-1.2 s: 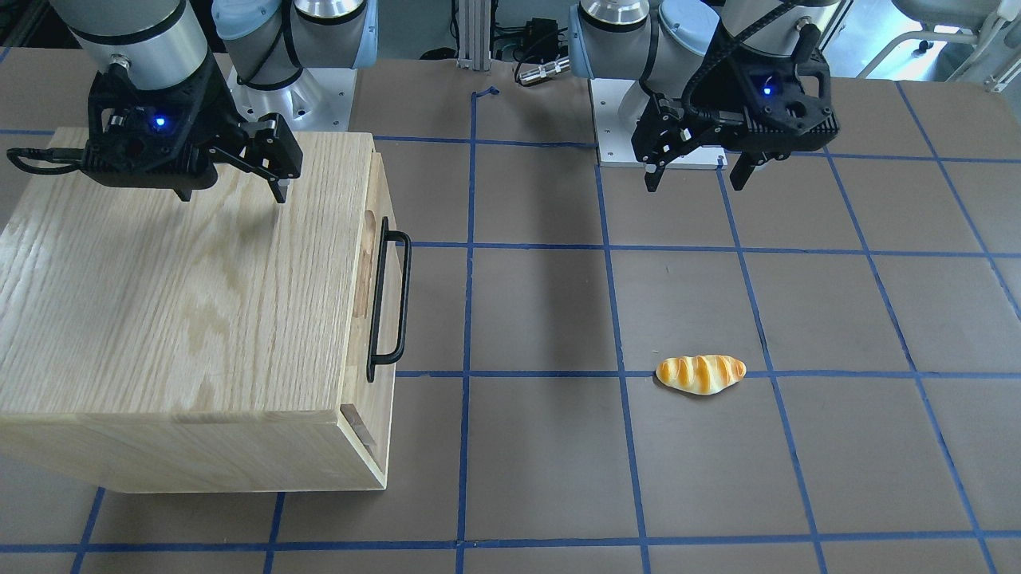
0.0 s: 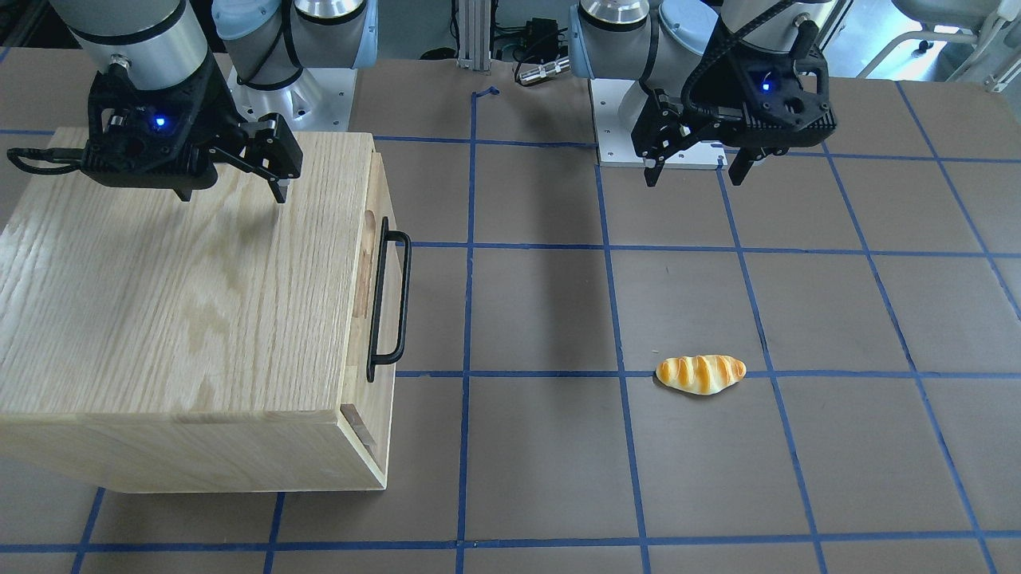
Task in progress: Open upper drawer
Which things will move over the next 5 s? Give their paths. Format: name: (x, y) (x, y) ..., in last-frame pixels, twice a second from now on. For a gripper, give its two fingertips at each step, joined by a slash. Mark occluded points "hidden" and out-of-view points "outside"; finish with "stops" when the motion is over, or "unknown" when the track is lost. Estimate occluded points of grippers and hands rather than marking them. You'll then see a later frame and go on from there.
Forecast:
wooden upper drawer with black handle: (373, 293) (373, 293) (373, 293) (373, 293) (378, 294) (387, 295) (403, 297) (419, 298) (434, 300) stops
robot's left gripper: (729, 180)/(652, 182) (710, 190)/(636, 192) (604, 253)/(530, 250) (487, 297)/(413, 285) (463, 313)/(393, 299) (495, 324)/(425, 313) (561, 340)/(492, 335) (618, 353)/(550, 350) (654, 355)/(589, 356) (654, 306)/(586, 305) (700, 195)/(628, 201)

